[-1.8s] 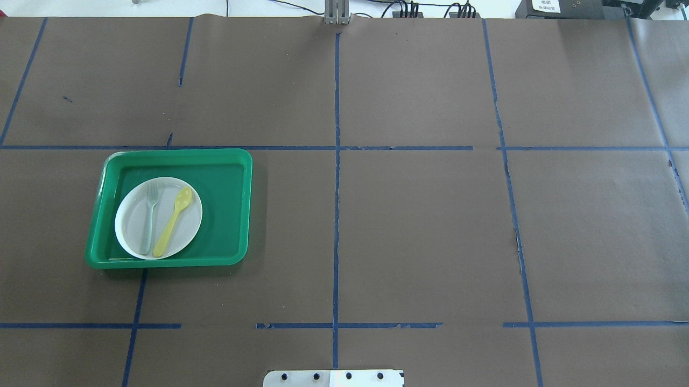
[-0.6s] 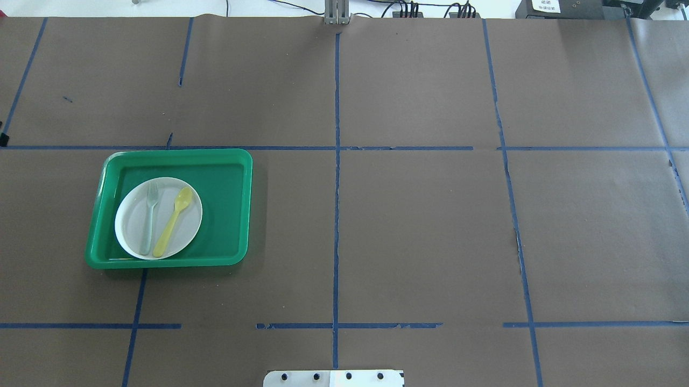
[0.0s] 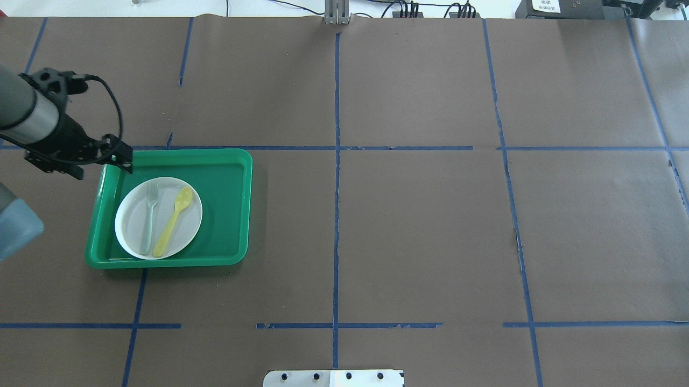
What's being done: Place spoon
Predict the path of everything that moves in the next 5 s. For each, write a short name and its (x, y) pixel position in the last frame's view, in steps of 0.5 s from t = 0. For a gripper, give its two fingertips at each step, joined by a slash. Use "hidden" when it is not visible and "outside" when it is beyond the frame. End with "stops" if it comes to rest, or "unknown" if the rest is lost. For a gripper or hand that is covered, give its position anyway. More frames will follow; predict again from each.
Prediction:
robot's left gripper: (79, 173)/(124, 169) (137, 202)/(179, 197) (151, 209)/(189, 204) (157, 214)/(188, 211) (159, 218)/(189, 215) (164, 217)/(190, 215) (166, 218)/(187, 216) (168, 218)/(185, 216) (172, 217)/(180, 216) (171, 218)/(177, 217) (166, 211)/(172, 211)

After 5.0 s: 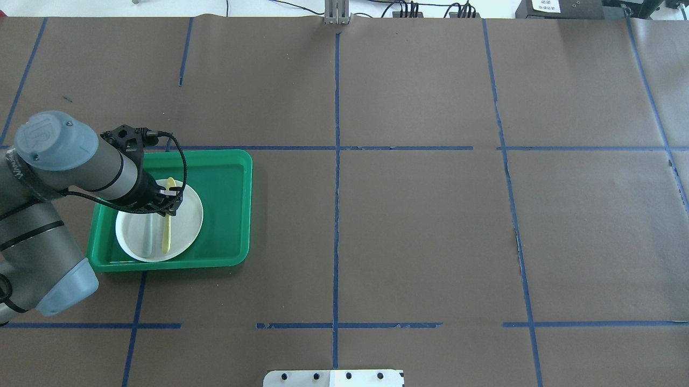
yellow plastic spoon: (169, 214) (158, 198) (190, 199) (210, 204) (215, 210) (221, 214) stops
robot's left gripper: (166, 211)/(172, 211) (153, 195)/(160, 195) (188, 192)/(195, 192) (212, 203)/(218, 202) (215, 210)/(221, 210) (215, 212)/(220, 211) (212, 212)/(223, 211) (209, 206)/(224, 205) (181, 174)/(215, 172) (113, 111)/(160, 112) (4, 90)/(54, 104)

